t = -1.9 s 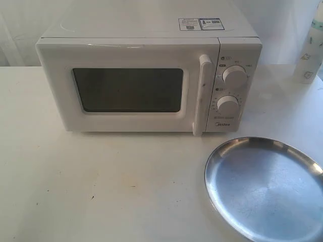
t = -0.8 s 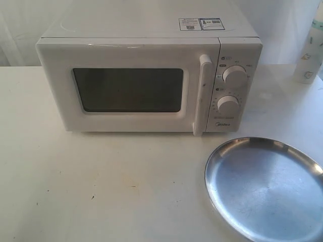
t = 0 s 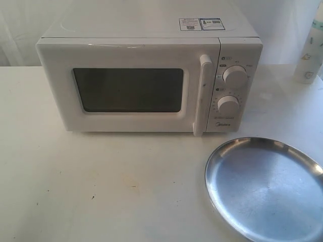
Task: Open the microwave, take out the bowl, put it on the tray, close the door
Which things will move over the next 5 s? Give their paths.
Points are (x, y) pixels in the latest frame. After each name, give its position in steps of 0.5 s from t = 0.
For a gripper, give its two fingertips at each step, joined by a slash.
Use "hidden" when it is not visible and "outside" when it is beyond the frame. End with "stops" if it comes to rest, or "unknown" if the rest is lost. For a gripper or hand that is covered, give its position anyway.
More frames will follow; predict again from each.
robot's right gripper: outside outside (322, 110)/(322, 110) (257, 77)/(257, 77) (212, 100)/(212, 100) (221, 112)/(221, 112) (205, 99)/(206, 98) (198, 116)/(206, 96) (172, 118)/(184, 97) (172, 119)/(184, 97) (180, 112)/(190, 97)

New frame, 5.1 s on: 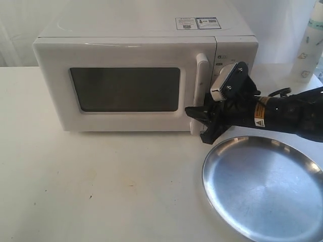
white microwave door: (128, 86) (128, 86) (129, 86) (128, 94) (126, 100) (127, 98) (127, 97) (127, 97) (126, 100) (109, 117) (52, 149)
robot's right gripper: (182, 110)/(191, 97) (186, 104)/(193, 96) (182, 87)/(194, 72) (180, 96)/(184, 88) (172, 114)/(174, 108) (173, 123)/(180, 109) (199, 163)/(208, 150) (242, 126)/(242, 125) (239, 47)/(239, 47) (175, 84)/(175, 84) (169, 73)/(173, 68)

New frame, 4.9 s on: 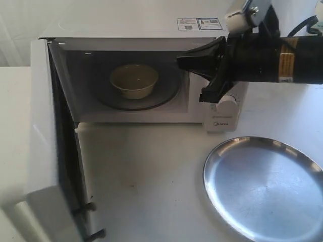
white microwave door: (56, 150) (36, 148) (36, 148) (36, 148) (36, 148) (36, 148) (36, 148) (36, 148) (36, 148) (89, 142) (117, 120)
cream bowl: (134, 81) (134, 81) (144, 73) (142, 80) (220, 137) (258, 143) (259, 147) (258, 149) hidden (258, 149) hidden
robot's right gripper: (175, 61)/(176, 60) (120, 104)/(132, 75) (131, 94)/(135, 84) (128, 97)/(129, 94) (188, 165)/(189, 162) (241, 164)/(242, 162) (231, 156)/(245, 137) outside outside outside (54, 52)/(54, 51)

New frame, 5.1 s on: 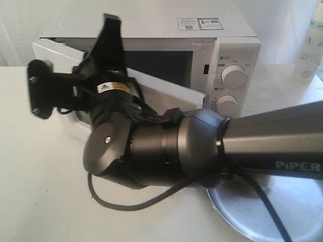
white microwave door: (121, 115) (130, 88) stops
robot's right gripper: (83, 54)/(83, 54) (206, 13)/(206, 13) outside outside outside outside outside outside outside outside outside

